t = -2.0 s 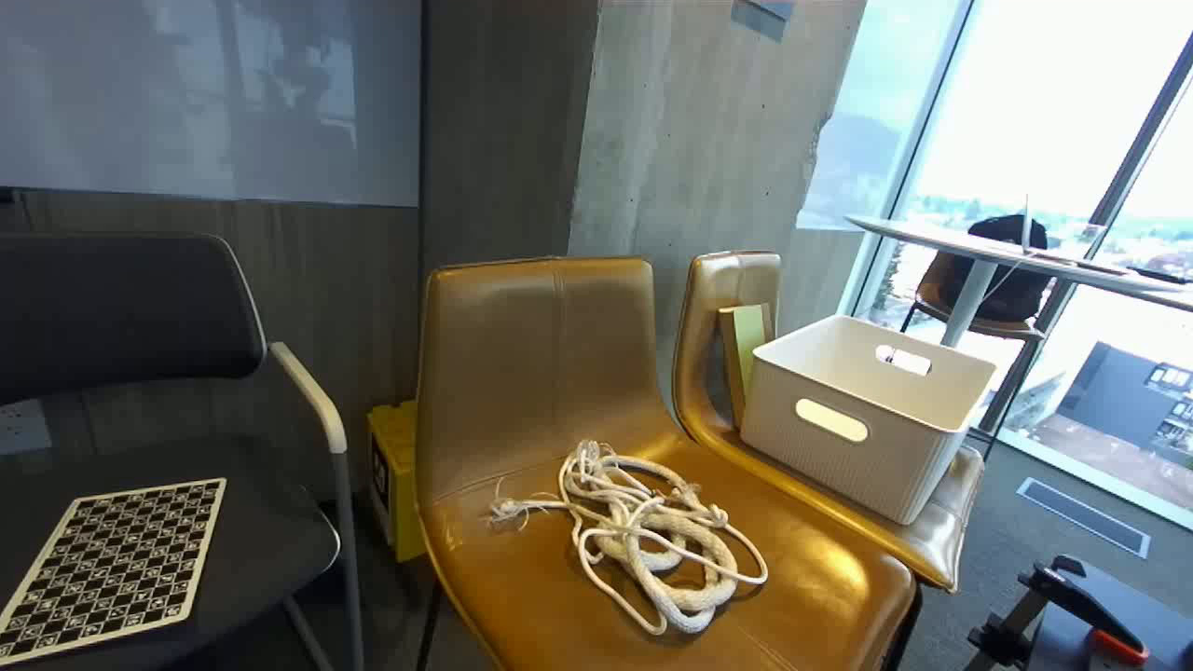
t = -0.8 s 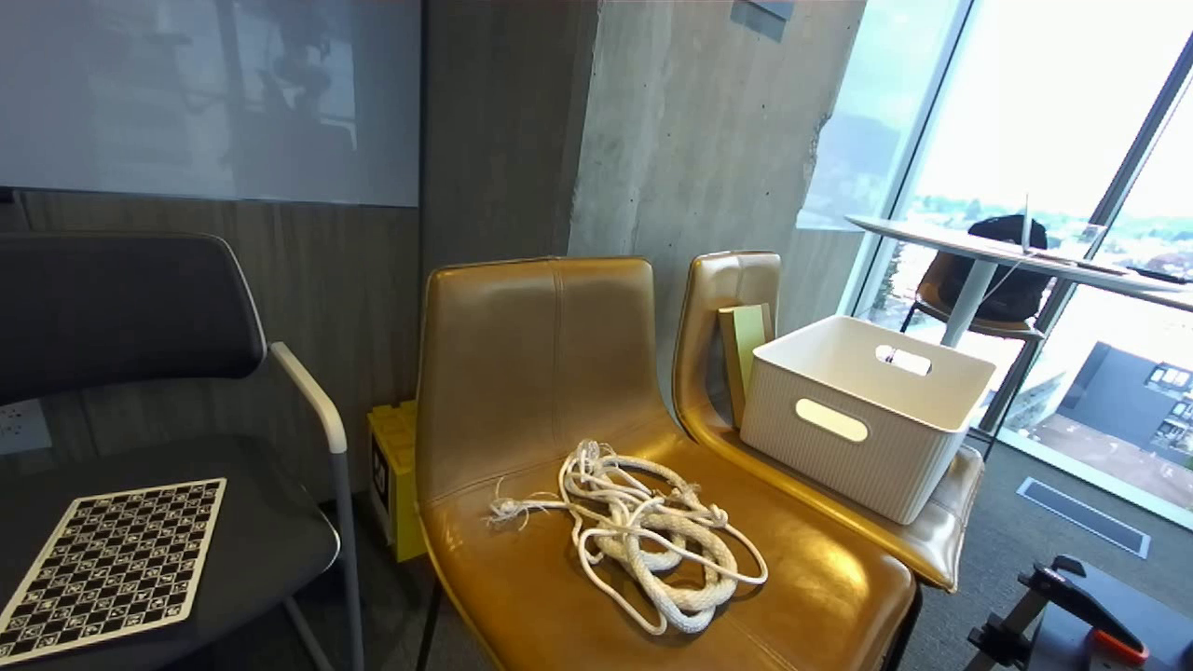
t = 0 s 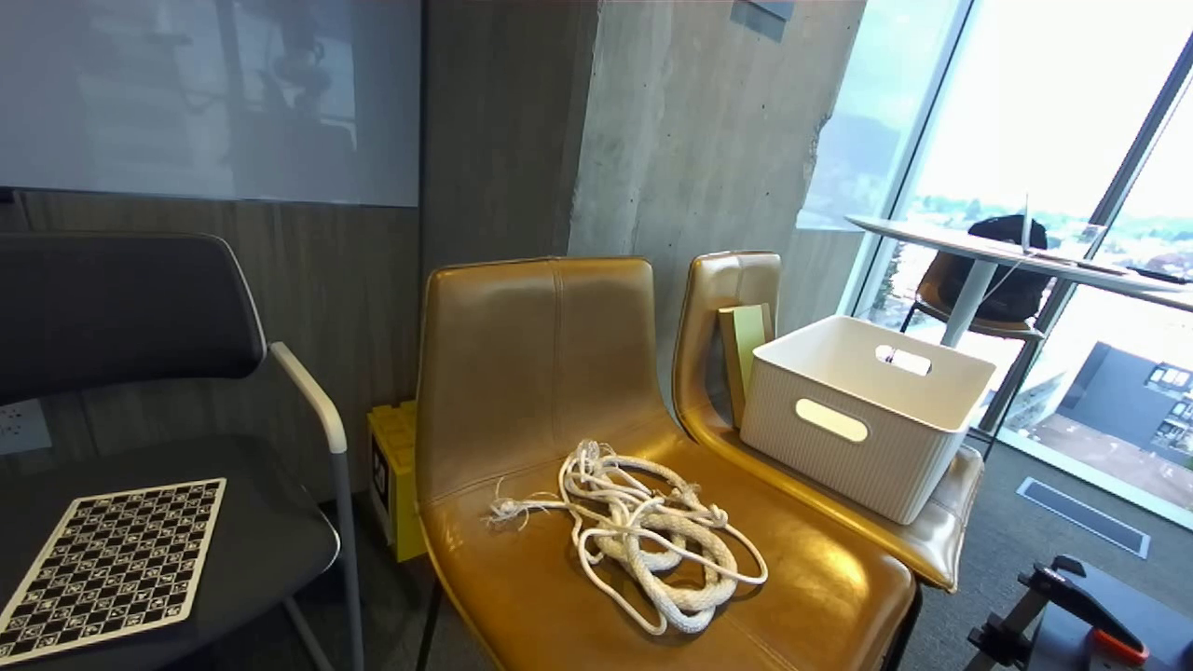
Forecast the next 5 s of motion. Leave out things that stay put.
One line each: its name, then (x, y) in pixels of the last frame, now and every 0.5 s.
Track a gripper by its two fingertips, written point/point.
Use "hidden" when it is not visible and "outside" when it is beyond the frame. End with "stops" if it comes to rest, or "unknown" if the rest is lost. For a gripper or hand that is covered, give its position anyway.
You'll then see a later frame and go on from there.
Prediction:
gripper: outside outside (901, 357)/(882, 392) (772, 485)/(735, 531) (693, 521)/(646, 568) (664, 533)/(615, 576) (648, 574)/(613, 609) (649, 533)/(600, 589) (652, 547)/(601, 612) (676, 567)/(619, 648) (703, 536)/(650, 602)

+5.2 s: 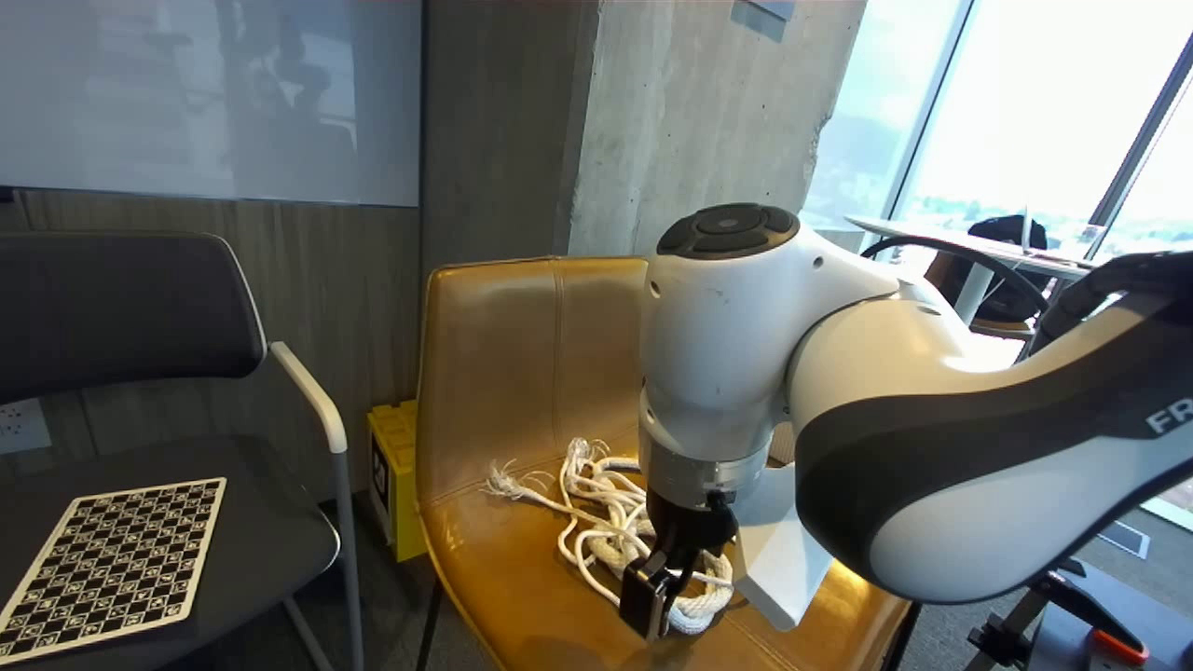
thick white rope: (662, 559) (662, 559) (662, 559) (661, 563) (659, 556) (657, 536) (672, 493) (739, 363) (830, 231) (949, 187) (1069, 144)
thick white braided rope: (665, 572) (665, 572) (665, 572) (662, 575) (656, 569) (650, 551) (645, 538) (646, 554) (649, 582) stops
gripper: (708, 549)/(656, 619) (702, 576)/(650, 654) (690, 564)/(638, 635) (671, 608)/(640, 653) (657, 619)/(651, 628) (661, 596)/(655, 605) (680, 467)/(673, 474) (751, 207)/(741, 210) outside outside outside

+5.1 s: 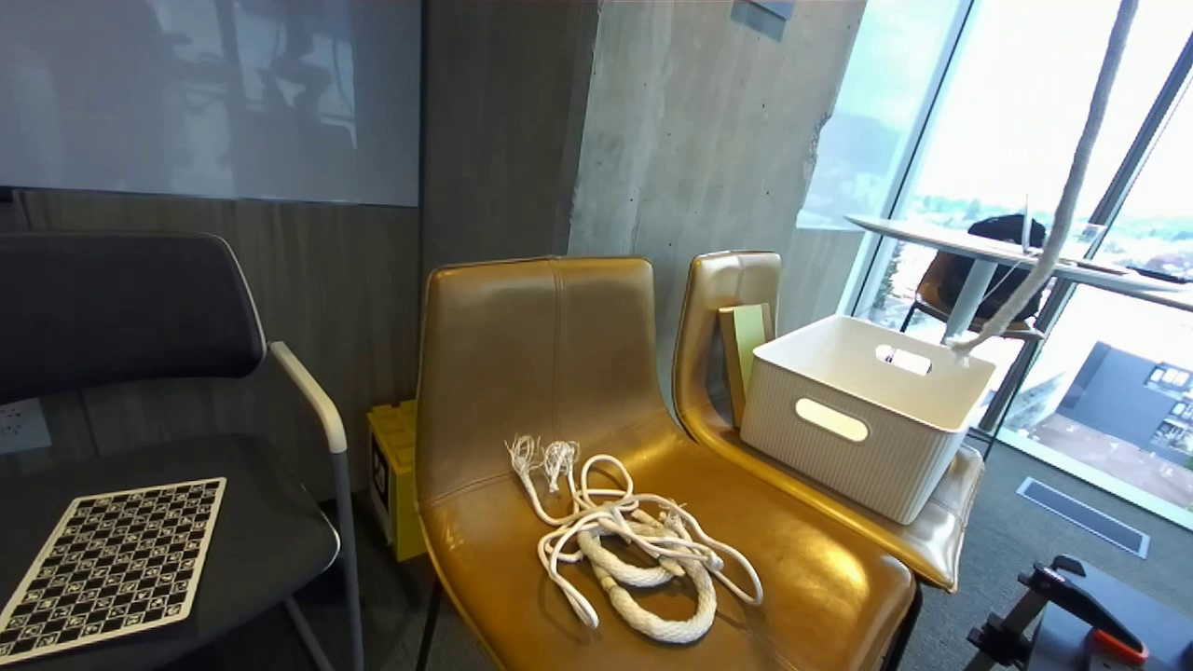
thick white rope: (1085, 138) (1049, 172) (1014, 207) (977, 243) (929, 309) (880, 375) (844, 423) stops
gripper: outside outside (1061, 22)/(1056, 22) (1004, 111)/(998, 110) (987, 188)/(976, 188) (995, 154)/(960, 151) (890, 156)/(853, 146) (816, 240)/(777, 240) (870, 267)/(824, 289) (878, 294)/(843, 318) (876, 306)/(843, 336)

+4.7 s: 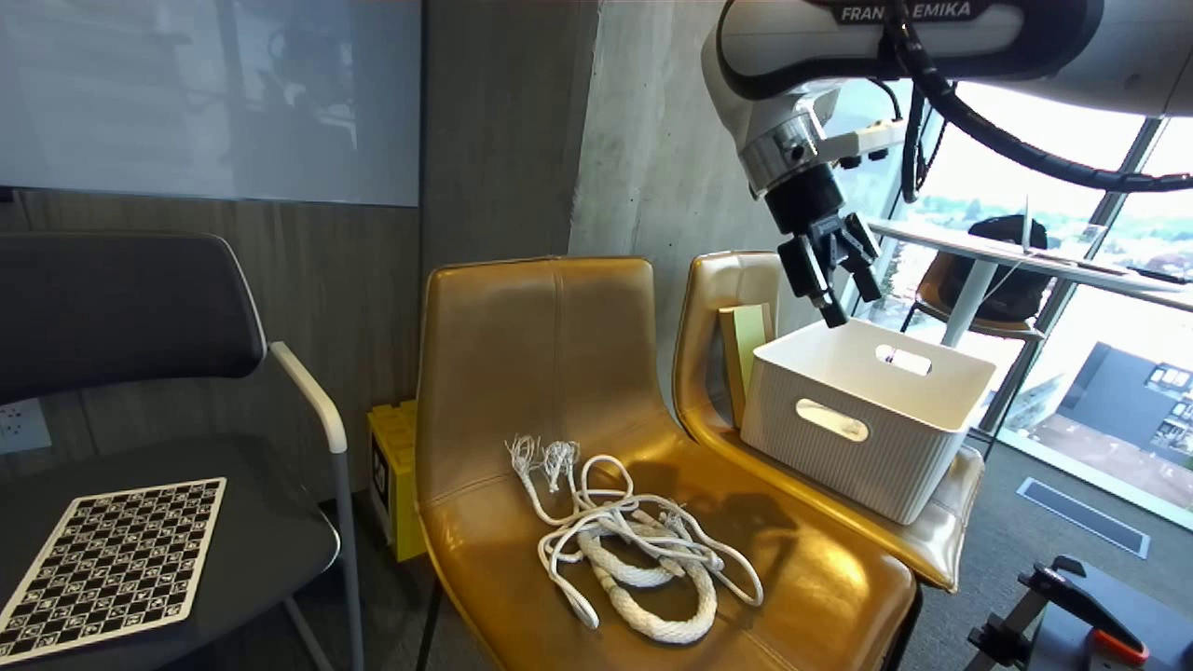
thin white frayed rope: (639, 522) (639, 522) (639, 522) (639, 522) (639, 522) (639, 522) (639, 522) (639, 522) (641, 521) (654, 496) (684, 409)
gripper: (875, 300)/(842, 325) (884, 300)/(851, 336) (848, 301)/(817, 340) (835, 306)/(806, 344) (776, 371)/(760, 416) (729, 386)/(722, 437) (691, 428)/(684, 477) (678, 486)/(672, 539) (680, 508)/(678, 531) (687, 490)/(687, 492) (723, 350)/(723, 351)

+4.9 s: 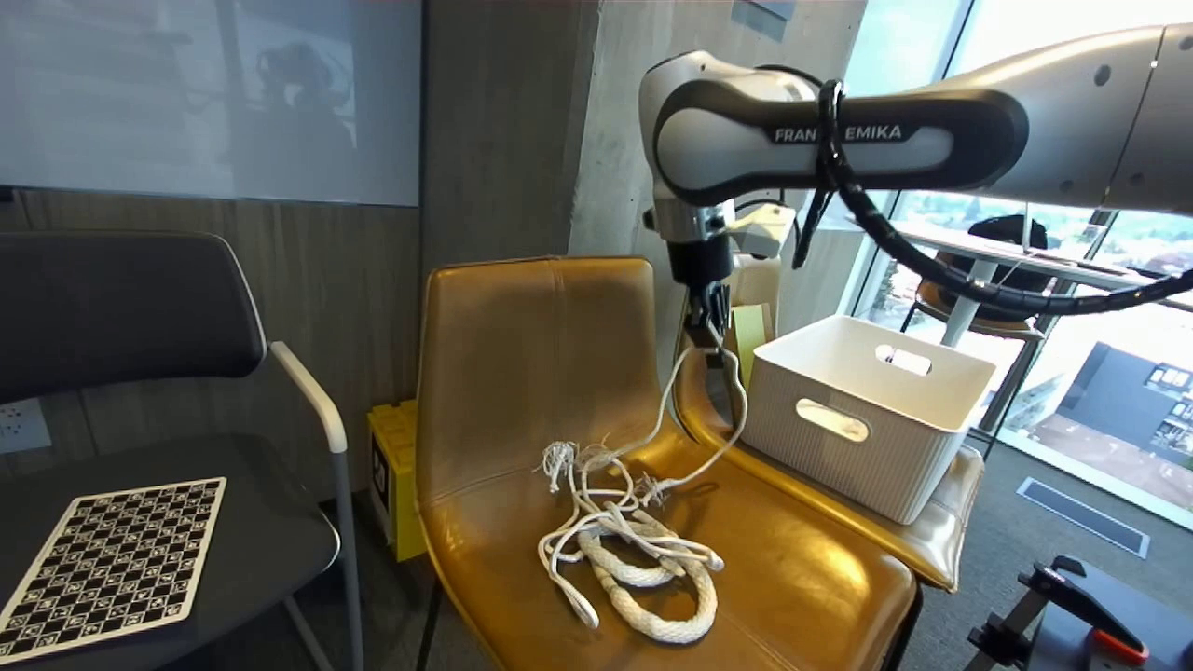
thin white frayed rope: (675, 425) (748, 303) (816, 237) (835, 300) (855, 360) hidden hidden hidden hidden hidden hidden
gripper: (717, 368)/(717, 369) (773, 229)/(772, 230) (902, 131)/(901, 132) (903, 225)/(902, 225) (879, 335)/(879, 336) (873, 366)/(865, 373) (804, 312)/(789, 336) (731, 268)/(723, 297) (716, 278)/(726, 322) (714, 281)/(725, 325) (633, 308)/(632, 348)

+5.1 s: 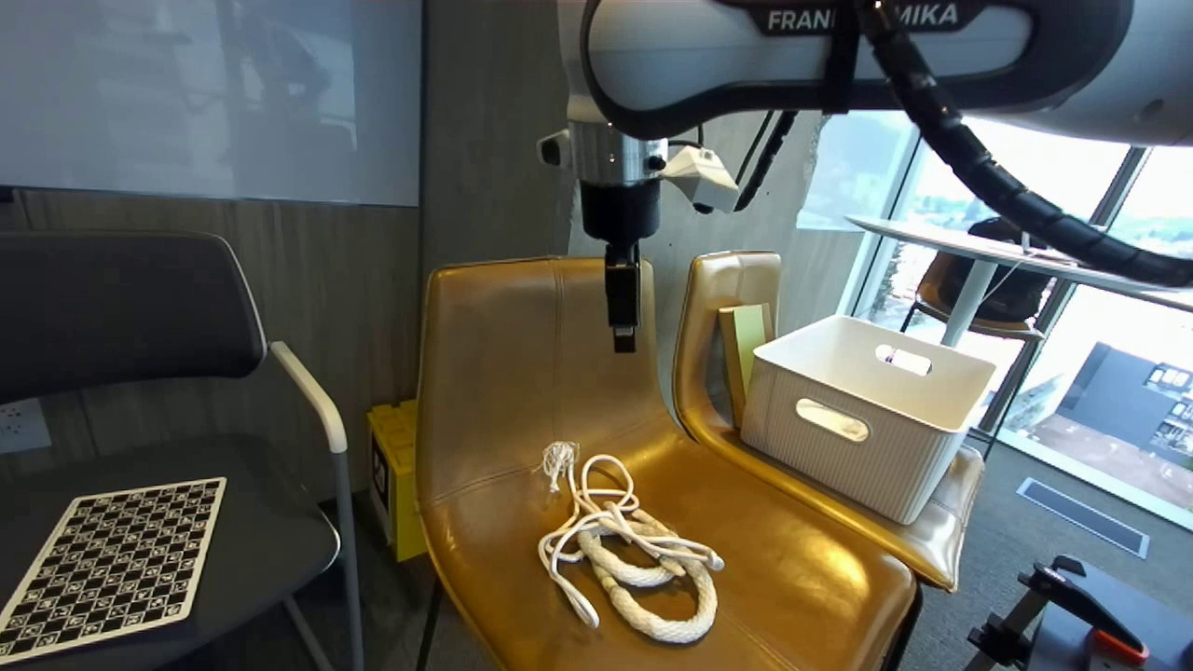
gripper: (628, 309)/(628, 349) (659, 330)/(662, 365) (695, 343)/(699, 375) (698, 350)/(702, 382) (701, 398)/(713, 431) (678, 435)/(698, 471) (595, 483)/(614, 530) (542, 513)/(557, 572) (542, 533)/(551, 574) (552, 552)/(552, 556) (576, 508)/(576, 508)

